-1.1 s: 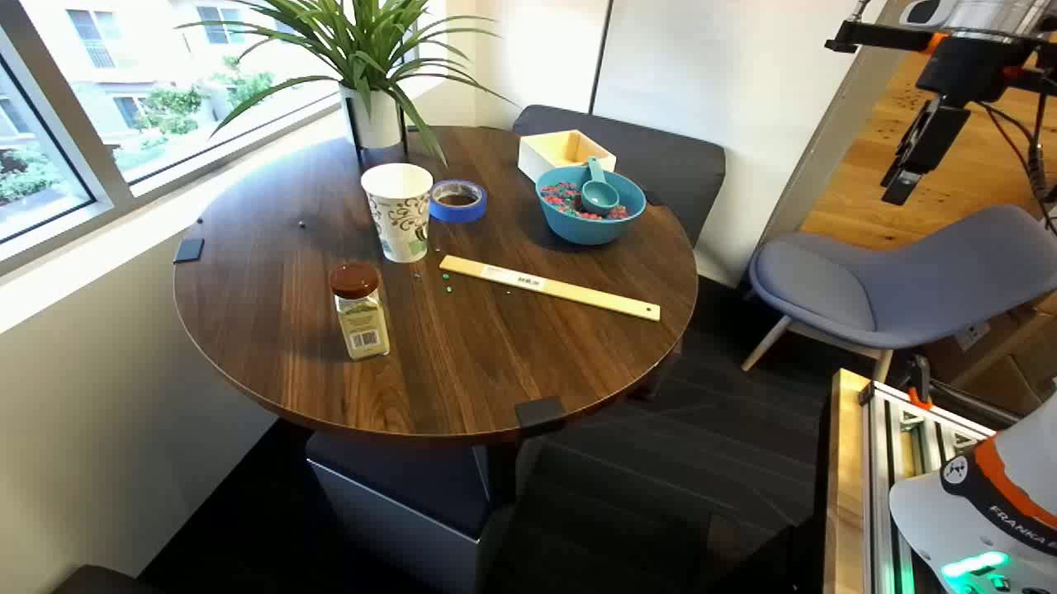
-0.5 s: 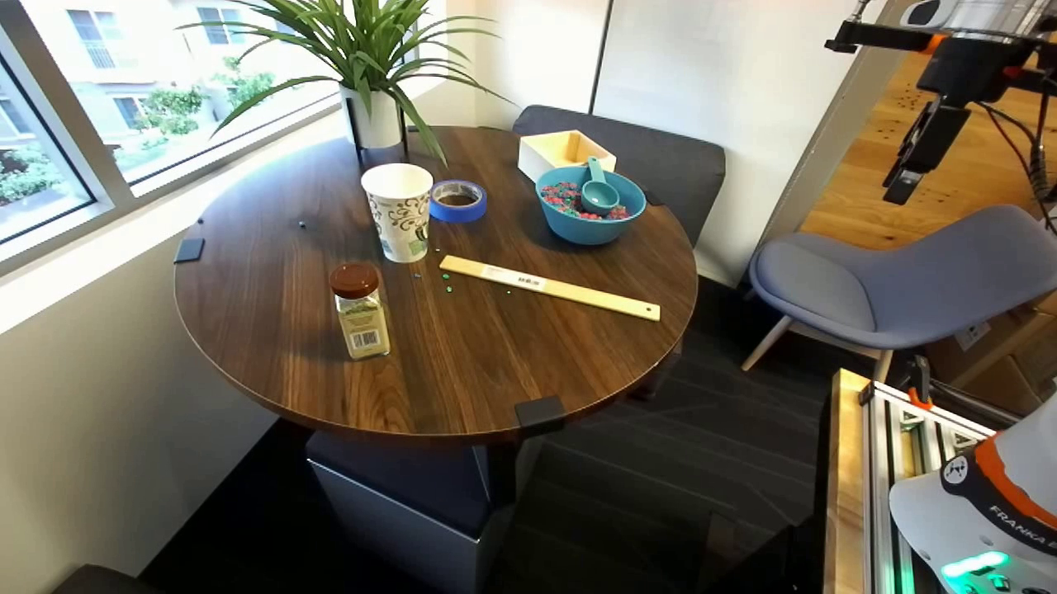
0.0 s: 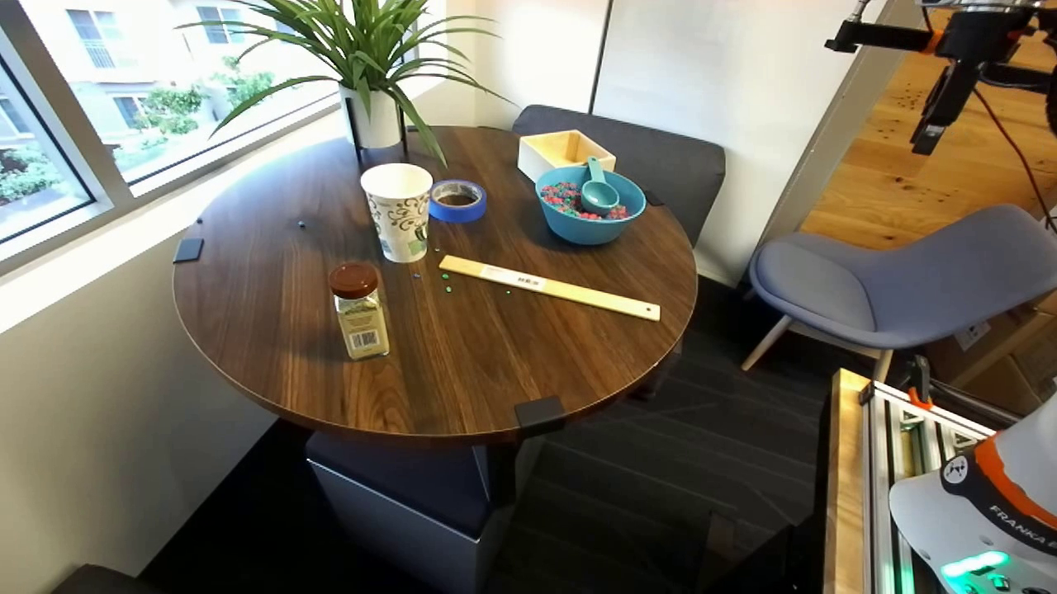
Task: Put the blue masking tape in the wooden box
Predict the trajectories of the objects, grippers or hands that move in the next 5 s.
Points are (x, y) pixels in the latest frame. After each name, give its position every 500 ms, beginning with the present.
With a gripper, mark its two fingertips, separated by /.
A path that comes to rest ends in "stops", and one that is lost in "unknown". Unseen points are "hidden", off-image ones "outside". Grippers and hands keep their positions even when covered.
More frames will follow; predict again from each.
gripper: (920, 145)/(922, 155) (908, 130)/(911, 142) (909, 132)/(914, 143) (949, 162)/(969, 175) (859, 152)/(888, 184) (753, 143)/(750, 176) (749, 150)/(734, 181) (648, 126)/(598, 144) (575, 113)/(523, 117) (574, 112)/(520, 116) (526, 167)/(477, 172)

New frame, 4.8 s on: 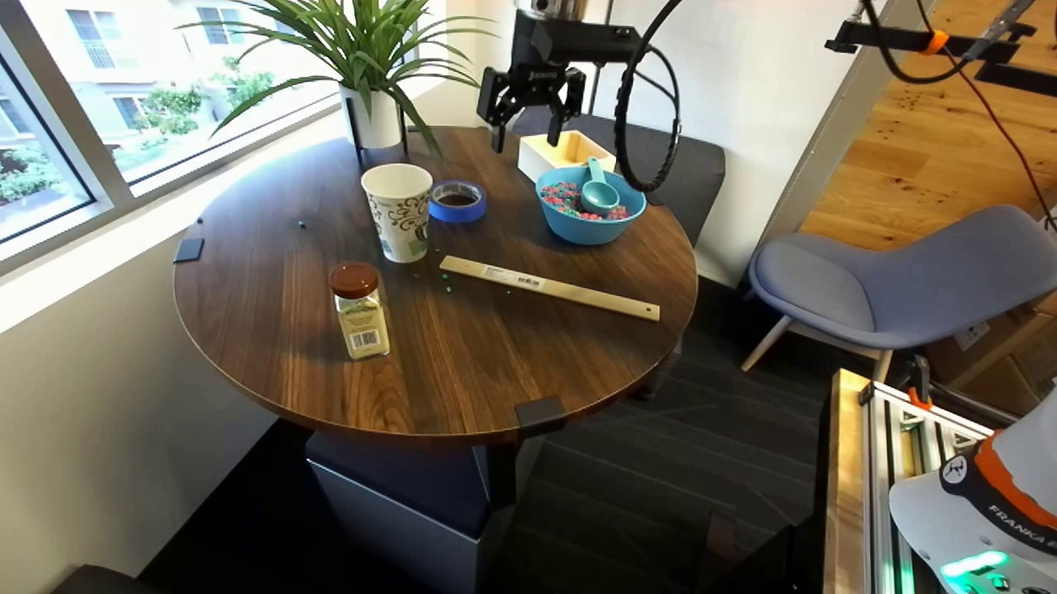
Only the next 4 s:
blue masking tape roll: (457, 201) (457, 201) (457, 201) (459, 205) (461, 210) (461, 162) (512, 99) (548, 126) (564, 153)
gripper: (550, 145)/(500, 151) (507, 174)/(459, 177) (505, 185)/(459, 190) (506, 201)/(472, 207) (491, 202)/(484, 203) (492, 155)/(484, 155) (544, 100)/(536, 99) (588, 136)/(581, 135) (599, 137)/(589, 134)

